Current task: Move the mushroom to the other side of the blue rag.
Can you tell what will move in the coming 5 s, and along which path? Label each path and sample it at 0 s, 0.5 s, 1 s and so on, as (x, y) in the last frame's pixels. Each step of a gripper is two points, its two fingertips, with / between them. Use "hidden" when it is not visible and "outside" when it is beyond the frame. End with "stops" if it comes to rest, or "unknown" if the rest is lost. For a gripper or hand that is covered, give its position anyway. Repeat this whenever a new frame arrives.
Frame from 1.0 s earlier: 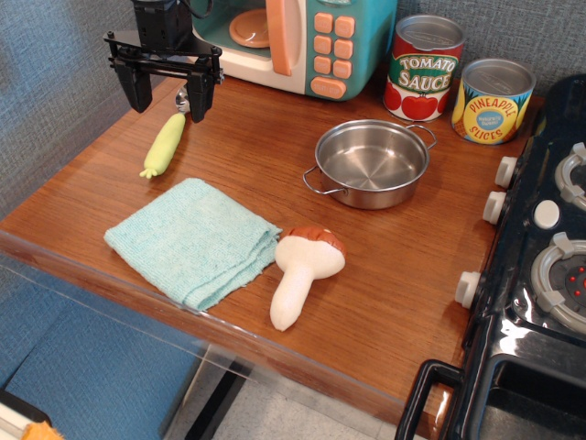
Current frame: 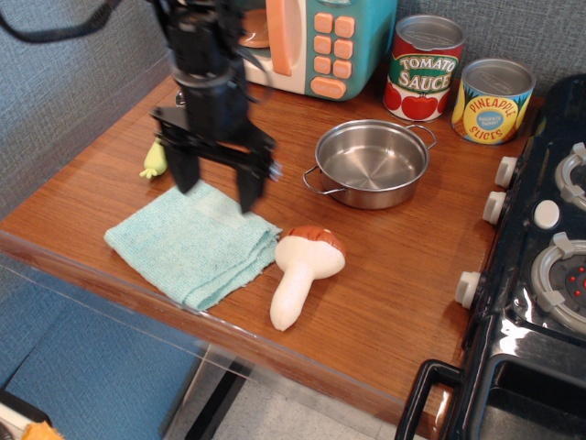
toy mushroom: (305, 269) (305, 269) (299, 266) (287, 243) (242, 172) (131, 168) (68, 159) (65, 165) (60, 158) (104, 161) (102, 159)
black robot gripper: (185, 192)/(246, 212) (258, 224)/(322, 253) (266, 256)/(330, 285) (259, 234)/(310, 255) (219, 170)/(259, 182) (110, 164)/(144, 176) (47, 154)/(77, 165) (42, 159)/(78, 172) (27, 148)/(73, 165) (22, 115)/(80, 136) (29, 115)/(91, 136)

